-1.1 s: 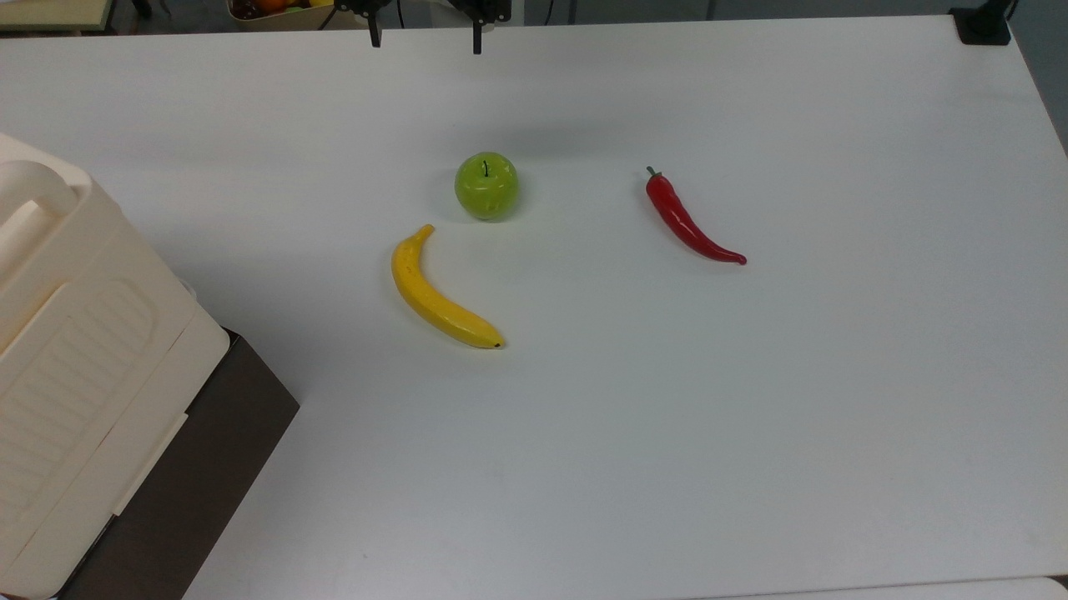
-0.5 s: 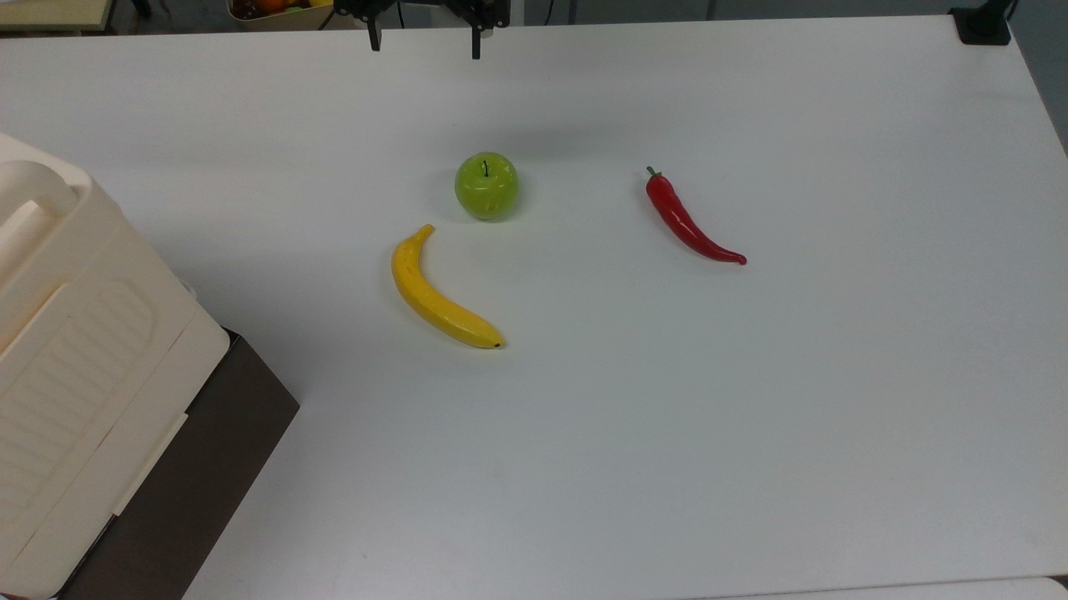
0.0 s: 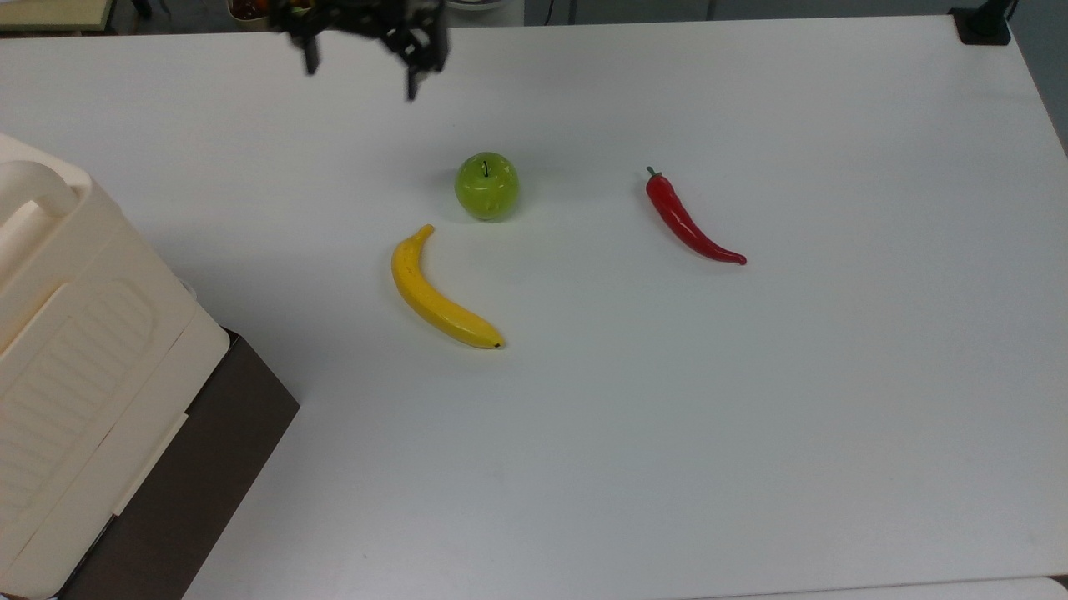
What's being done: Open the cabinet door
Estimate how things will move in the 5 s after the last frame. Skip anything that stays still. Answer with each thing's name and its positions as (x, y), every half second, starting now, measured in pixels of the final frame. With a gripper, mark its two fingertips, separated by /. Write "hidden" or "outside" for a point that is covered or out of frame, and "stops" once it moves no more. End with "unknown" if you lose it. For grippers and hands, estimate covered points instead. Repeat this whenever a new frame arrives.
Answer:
cream plastic cabinet door: hidden hidden hidden hidden hidden hidden (38, 182) (43, 172) (47, 165) (49, 160) (51, 154)
gripper: (319, 74)/(409, 98) (188, 135)/(276, 171) (118, 184)/(200, 230) (104, 214)/(164, 249) (123, 235)/(152, 251) (127, 238)/(140, 246) (148, 211)/(161, 218) (154, 174)/(197, 201) (114, 90)/(200, 141) (65, 49)/(160, 98) (70, 122)/(165, 170)

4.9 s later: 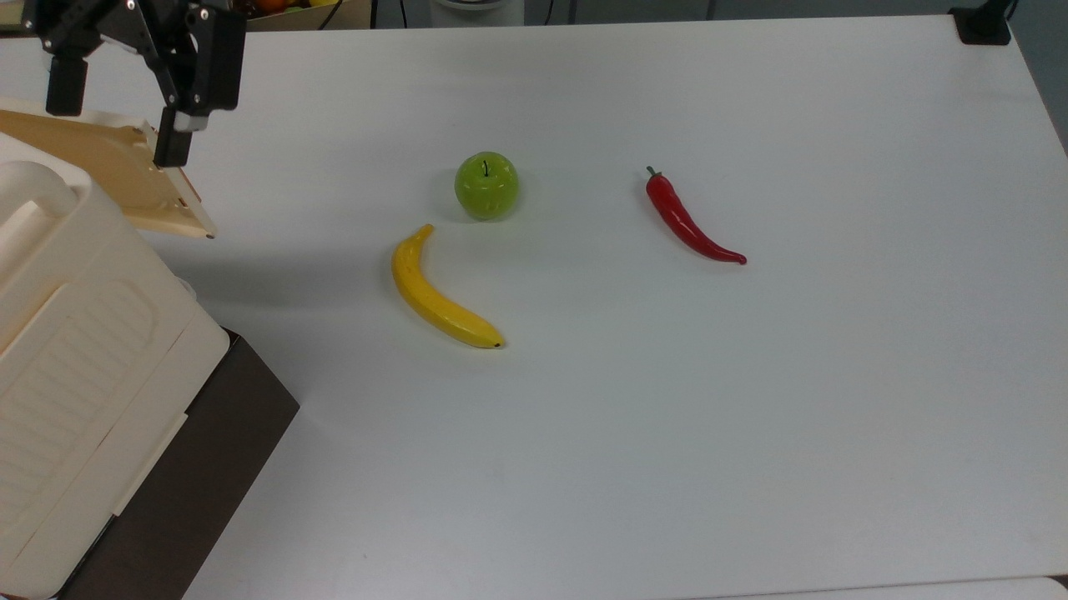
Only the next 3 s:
cream plastic cabinet door: (50, 157) (55, 142) (57, 117) (44, 74) (7, 36) (0, 21) (0, 14)
gripper: (68, 116)/(163, 164) (88, 129)/(187, 177) (110, 91)/(213, 134) (100, 15)/(204, 52) outside/(244, 19) (305, 72)/(402, 76) (400, 87)/(491, 90)

